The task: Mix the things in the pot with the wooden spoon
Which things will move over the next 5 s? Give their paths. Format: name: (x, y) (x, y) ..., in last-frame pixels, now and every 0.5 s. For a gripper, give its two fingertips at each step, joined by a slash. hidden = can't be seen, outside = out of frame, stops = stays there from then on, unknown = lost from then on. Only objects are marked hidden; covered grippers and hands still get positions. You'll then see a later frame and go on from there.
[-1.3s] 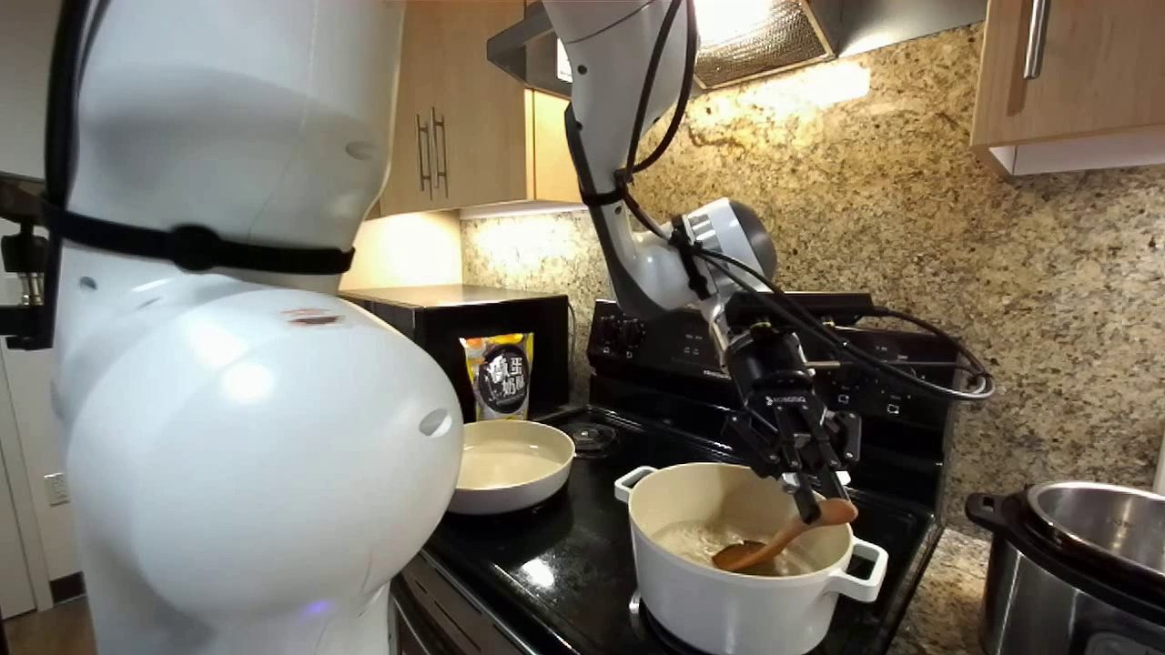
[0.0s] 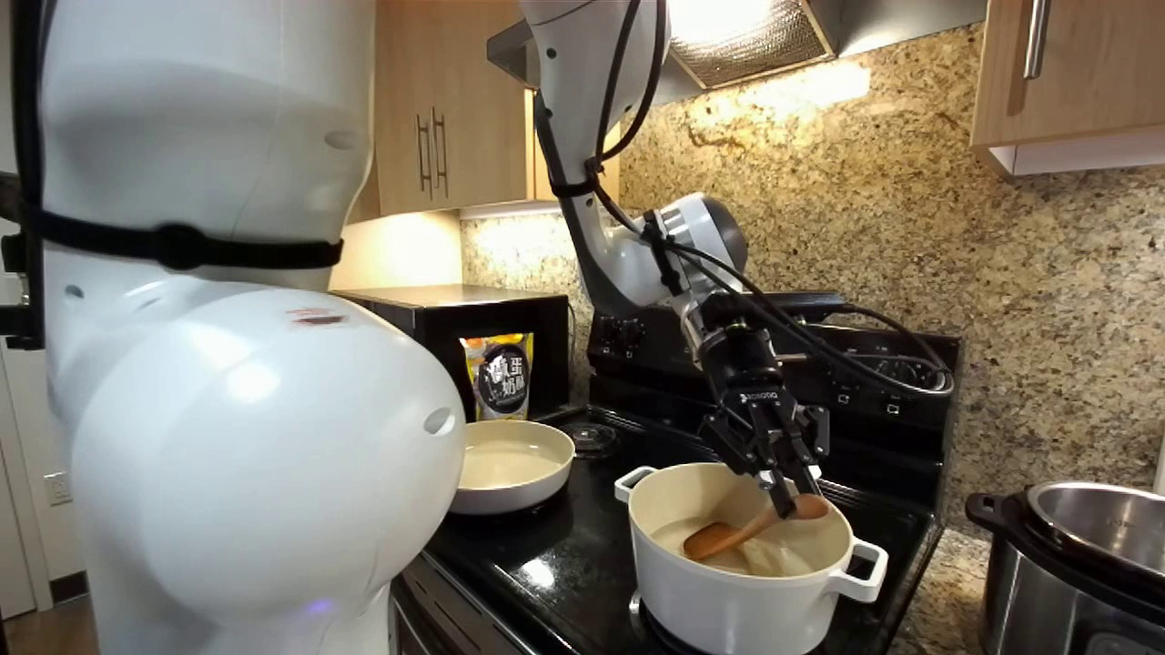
wooden spoon: (750, 529) (782, 543) (806, 553) (778, 542) (756, 537) (753, 550) (750, 560) stops
gripper: (820, 509)/(795, 513) (847, 521)/(819, 524) (875, 532)/(843, 533) (830, 507)/(804, 510) (826, 516)/(800, 519) (822, 557)/(794, 557) (820, 582)/(780, 581) (833, 568)/(752, 567) (838, 539)/(745, 541) (839, 507)/(742, 516) (823, 476)/(725, 488)

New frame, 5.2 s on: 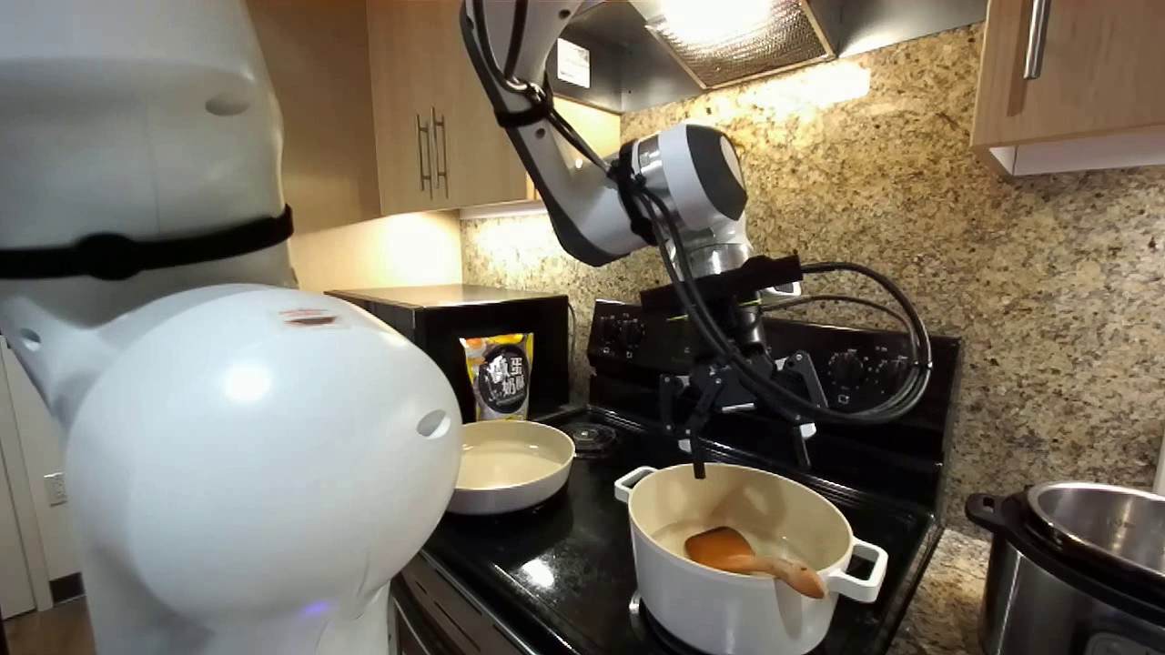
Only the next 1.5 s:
gripper: (804, 468)/(709, 479) (764, 455)/(678, 455) (749, 454)/(671, 446) (785, 425)/(704, 419)

